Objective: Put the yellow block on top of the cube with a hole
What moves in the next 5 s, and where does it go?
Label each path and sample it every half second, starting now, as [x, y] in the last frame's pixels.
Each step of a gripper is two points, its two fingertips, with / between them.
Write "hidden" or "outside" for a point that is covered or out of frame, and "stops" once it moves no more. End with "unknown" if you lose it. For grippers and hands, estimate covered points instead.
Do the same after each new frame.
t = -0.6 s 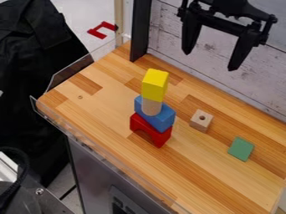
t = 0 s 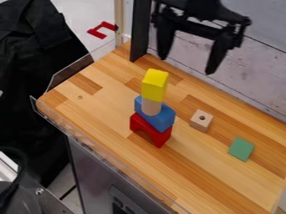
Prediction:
yellow block: [155, 85] [155, 85] [155, 85] [155, 85] [155, 85] [157, 85] [183, 62] [200, 67] [202, 91] [200, 107] [201, 111]
black robot gripper: [163, 59]/[209, 74] [151, 61]/[196, 74] [139, 64]/[183, 74] [134, 73]/[176, 83] [139, 81]/[174, 90] [144, 83]/[171, 90] [171, 59]/[197, 67] [188, 64]/[212, 72] [191, 88]/[214, 96] [189, 104]/[212, 112] [188, 106]/[212, 116]

